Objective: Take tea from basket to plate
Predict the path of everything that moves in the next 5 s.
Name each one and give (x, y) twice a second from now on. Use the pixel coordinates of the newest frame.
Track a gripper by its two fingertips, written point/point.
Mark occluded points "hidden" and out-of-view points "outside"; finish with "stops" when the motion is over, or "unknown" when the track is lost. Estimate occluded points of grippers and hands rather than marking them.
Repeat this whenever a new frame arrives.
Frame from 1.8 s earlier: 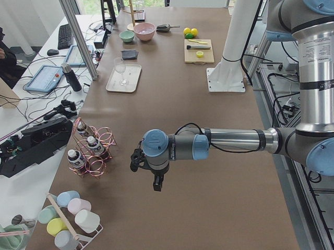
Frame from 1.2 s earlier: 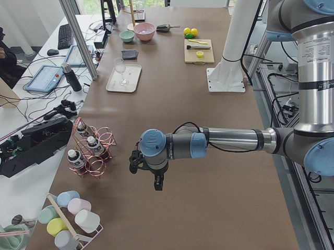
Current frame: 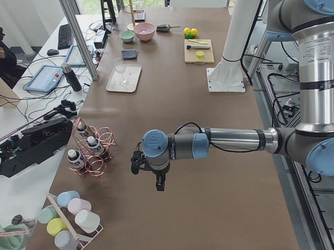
robot's left gripper: (162, 186)/(163, 167) (162, 187)/(163, 168) (157, 182)/(155, 163) (140, 168)/(130, 153) (112, 154)/(97, 142) (94, 143)/(76, 134) (88, 136)/(70, 127) (86, 135)/(68, 127) (83, 134)/(64, 126) (82, 134)/(65, 126) (80, 131)/(69, 126)
robot's right gripper: (167, 8)/(168, 3) (167, 7)/(167, 3) (166, 7)/(167, 2) (165, 6)/(165, 2) (161, 7)/(160, 4) (158, 10)/(153, 7) (160, 13)/(153, 12) (160, 15)/(151, 14) (161, 18)/(151, 16) (169, 26)/(158, 25) (173, 32)/(162, 32)

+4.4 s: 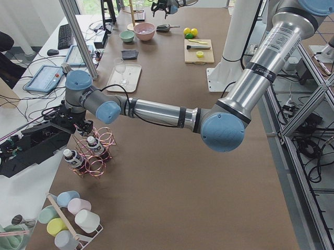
copper wire basket: (93, 150) (93, 150) (98, 140) (105, 124) (118, 109) (136, 93) (154, 78) (160, 68) (162, 66) (164, 66) (165, 67)
tea bottle: (87, 133) (87, 133) (92, 123) (100, 109) (112, 94) (129, 80) (147, 66) (153, 58) (155, 56) (157, 57) (159, 58)
tea bottle: (98, 148) (98, 148) (104, 139) (112, 124) (125, 109) (143, 93) (161, 77) (166, 67) (168, 65) (170, 65) (172, 65)
tea bottle: (76, 161) (76, 161) (81, 151) (90, 134) (104, 118) (125, 102) (146, 86) (153, 76) (156, 74) (159, 74) (162, 74)
robot's left gripper: (83, 134)/(65, 126) (81, 132)/(67, 126) (75, 128)/(70, 126) (79, 112)/(75, 109) (118, 73)/(114, 71) (148, 49)/(144, 48) (158, 50)/(155, 49) (160, 45)/(157, 44) (163, 43)/(160, 42) stops
robot's right gripper: (167, 23)/(156, 21) (173, 31)/(162, 31) (175, 37)/(163, 36) (176, 38)/(164, 37) (176, 37)/(164, 36) (176, 37)/(164, 36) (176, 37)/(164, 36) (176, 37)/(164, 36) (176, 37)/(164, 36) (176, 37)/(164, 36) (173, 38)/(161, 37)

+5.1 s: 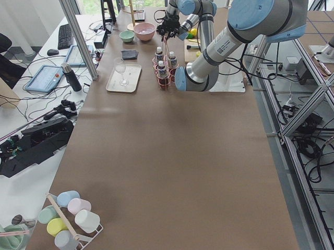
copper wire basket: (165, 67) (166, 68) (166, 68) (166, 68) (166, 68) (166, 68) (166, 68) (166, 68) (166, 68) (160, 61) (152, 73)
tea bottle: (160, 58) (159, 59) (158, 59) (158, 59) (158, 59) (157, 58) (157, 55) (156, 49) (152, 42) (134, 32) (123, 38)
tea bottle: (173, 65) (173, 65) (173, 65) (173, 66) (173, 66) (173, 66) (173, 66) (173, 66) (172, 65) (166, 60) (159, 71)
tea bottle: (162, 74) (162, 74) (163, 74) (163, 74) (163, 74) (163, 74) (163, 74) (163, 74) (162, 74) (154, 68) (146, 81)
robot's left gripper: (165, 44)/(162, 43) (166, 44)/(163, 44) (166, 44)/(163, 44) (166, 44)/(163, 43) (166, 44)/(163, 43) (166, 44)/(163, 43) (166, 44)/(163, 43) (166, 45)/(163, 44) (166, 45)/(162, 44) (160, 40)/(156, 40) (151, 47)/(147, 46)
robot's right gripper: (172, 38)/(160, 37) (162, 39)/(152, 36) (156, 45)/(145, 41) (160, 51)/(149, 48) (161, 53)/(151, 50) (158, 54)/(153, 52) (157, 51)/(152, 50) (154, 39)/(150, 38) (147, 23)/(143, 22) (131, 21)/(127, 19) (115, 27)/(112, 25)

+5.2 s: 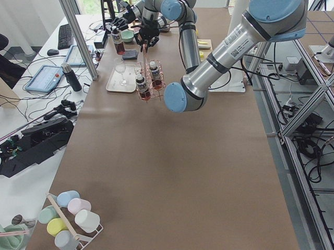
copper wire basket: (149, 78) (128, 99) (107, 121) (100, 142) (97, 155) (99, 158) (100, 160) stops
tea bottle: (118, 41) (121, 46) (125, 51) (127, 57) (128, 61) stops
tea bottle: (156, 76) (134, 98) (112, 120) (105, 140) (103, 153) (104, 156) (105, 158) (106, 161) stops
tea bottle: (142, 87) (118, 110) (93, 132) (84, 155) (81, 169) (82, 171) (84, 173) (86, 175) stops
robot's left gripper: (146, 52)/(143, 52) (129, 67)/(124, 66) (99, 95)/(94, 93) (82, 120)/(77, 119) (81, 136)/(75, 135) (83, 144)/(77, 142) (87, 140)/(67, 134) (117, 152)/(103, 140) (148, 188)/(145, 169) (156, 185)/(154, 166) (159, 179)/(156, 161)
robot's right gripper: (113, 31)/(110, 29) (115, 42)/(113, 40) (119, 48)/(117, 46) (122, 50)/(120, 48) (124, 51)/(121, 49) (124, 52)/(122, 50) (125, 52)/(122, 49) (129, 50)/(122, 45) (126, 40)/(118, 35) (133, 38)/(126, 35) (140, 32)/(135, 30)

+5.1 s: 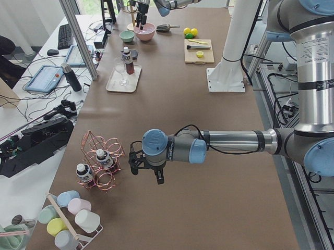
robot's left gripper: (160, 179)/(156, 161) (161, 180)/(160, 162) (162, 180)/(162, 162) (165, 180)/(166, 162) stops
robot's right gripper: (140, 31)/(137, 29) (147, 25)/(148, 21) (158, 21)/(162, 17) (170, 17)/(173, 13) (177, 12)/(177, 8) stops

